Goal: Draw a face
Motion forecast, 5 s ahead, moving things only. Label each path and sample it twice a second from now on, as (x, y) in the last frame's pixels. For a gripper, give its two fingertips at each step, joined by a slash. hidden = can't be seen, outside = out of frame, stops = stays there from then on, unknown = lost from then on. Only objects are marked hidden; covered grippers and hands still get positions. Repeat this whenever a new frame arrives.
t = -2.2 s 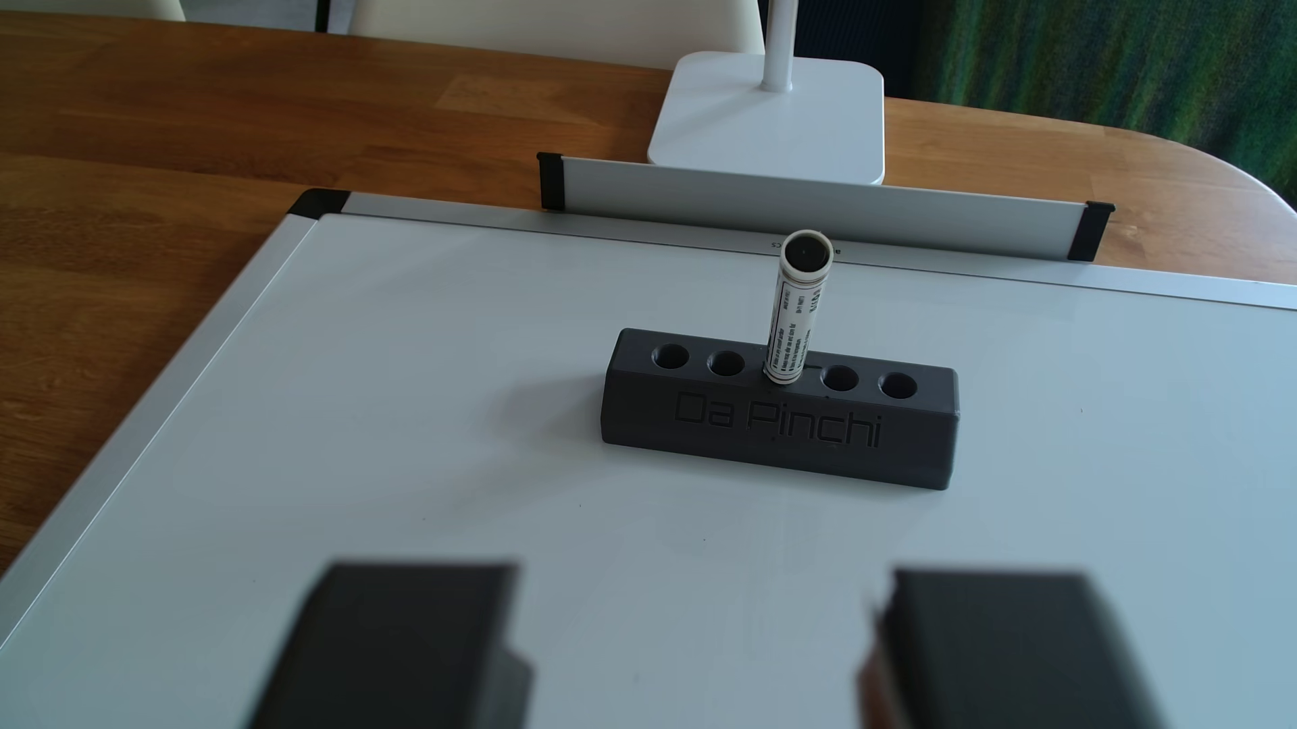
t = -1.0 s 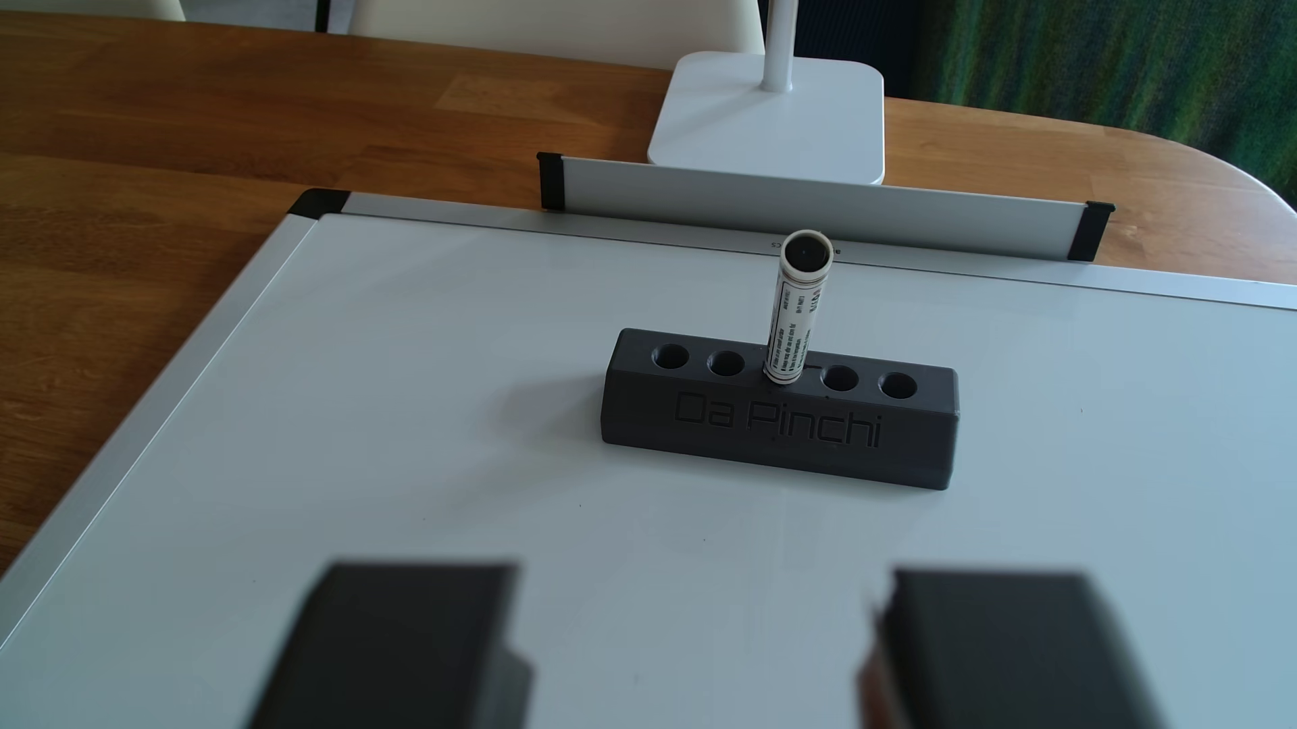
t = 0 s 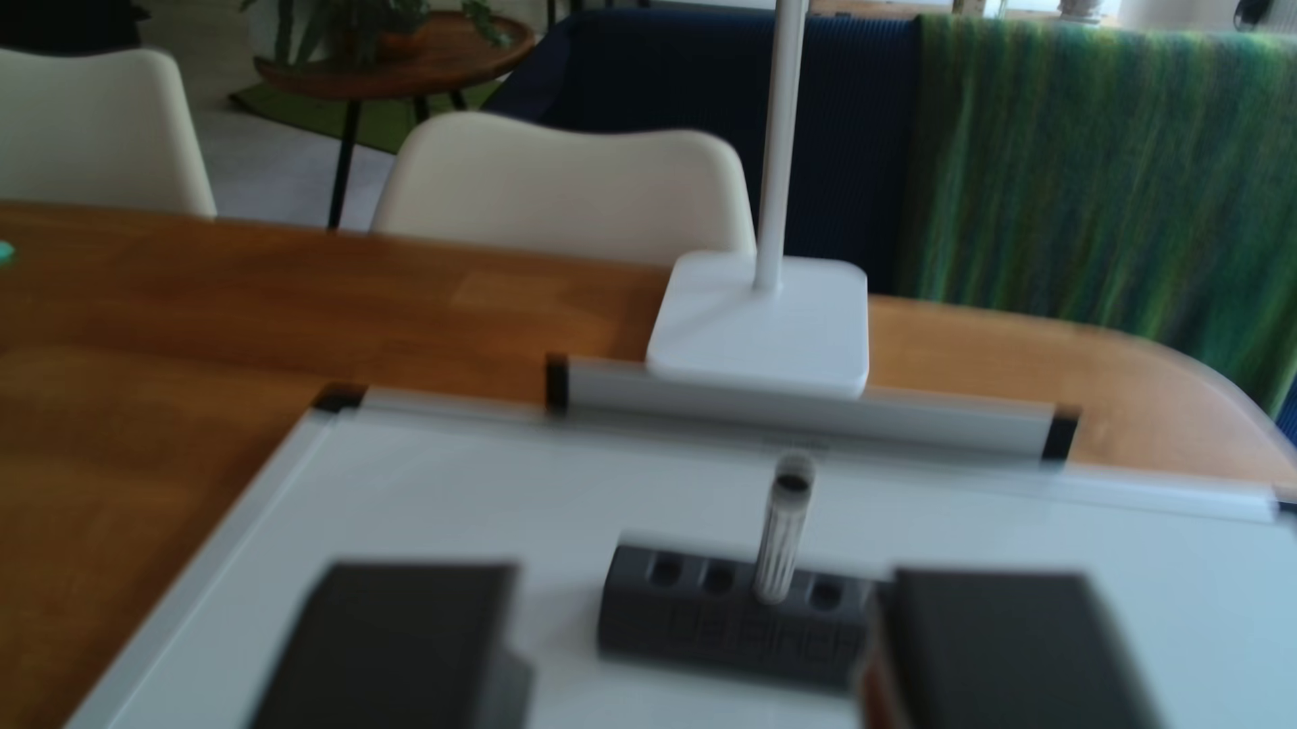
white whiteboard marker: (782, 533) (728, 460) (695, 500) (686, 557) (670, 565) (630, 531) (653, 464) (642, 458) (648, 456) (663, 456) (675, 456)
dark gray gripper: (430, 565)/(981, 573) (430, 565)/(981, 573) (430, 565)/(981, 573) (430, 565)/(981, 573) (430, 565)/(981, 573) (430, 565)/(981, 573) (430, 565)/(981, 573) (430, 565)/(981, 573) (448, 566)/(960, 572) (478, 568)/(926, 570) (497, 569)/(905, 569)

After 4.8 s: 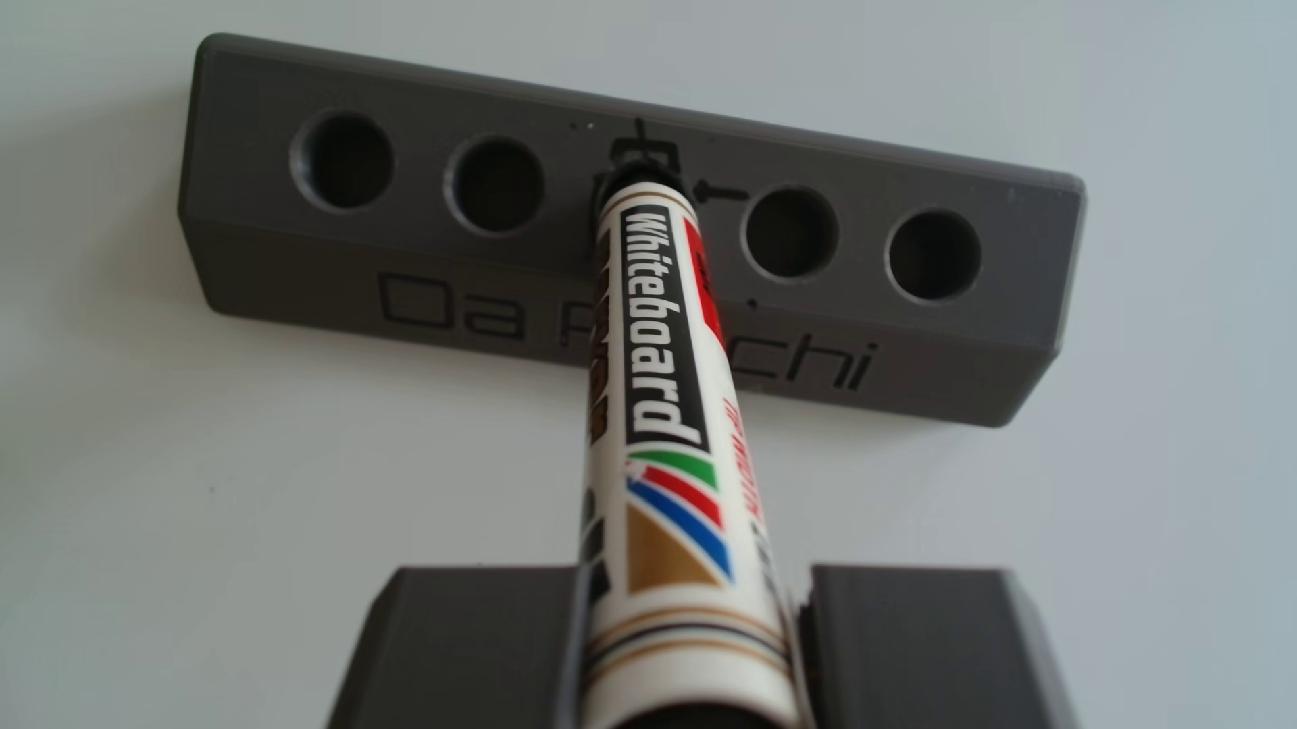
white whiteboard marker: (673, 456) (679, 456) (685, 454) (688, 451) (691, 446) (693, 441) (693, 441) (693, 441) (693, 441) (693, 440) (707, 433)

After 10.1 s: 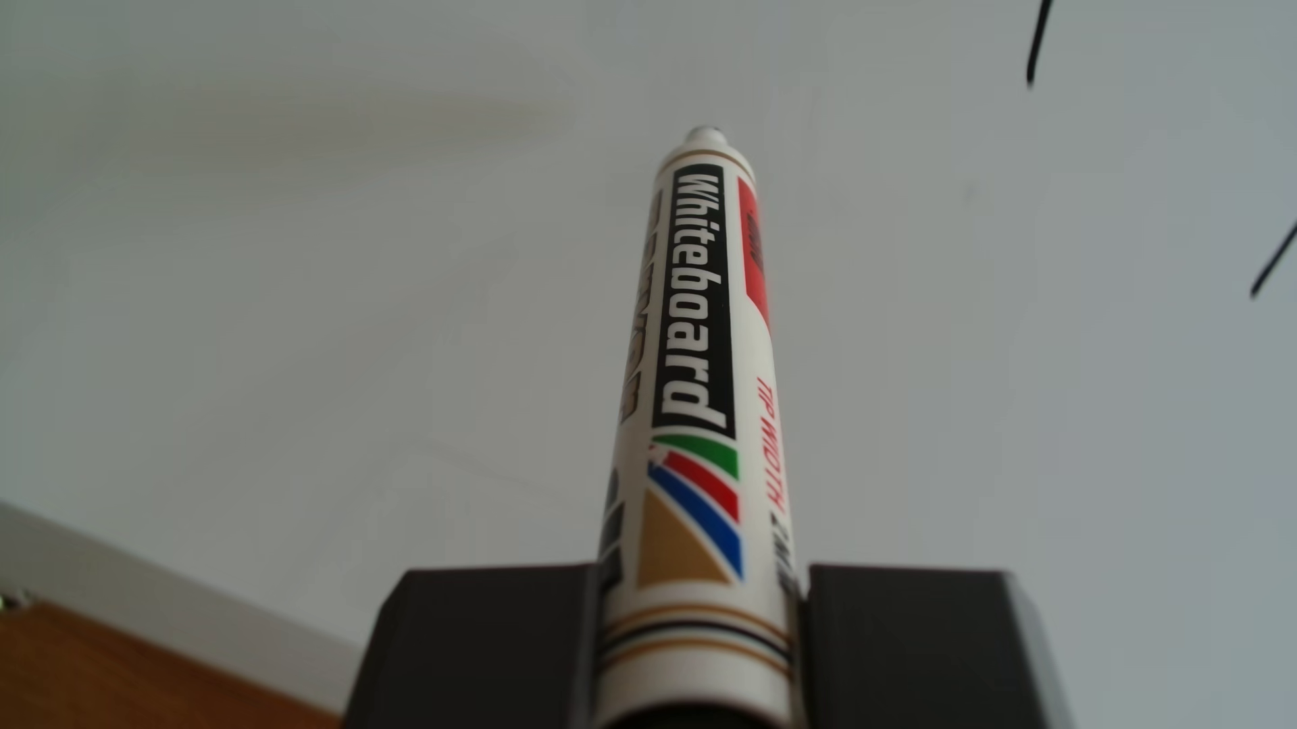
white whiteboard marker: (699, 431) (699, 431) (688, 433) (688, 426) (689, 419) (690, 406) (695, 405) (697, 417) (693, 426) stops

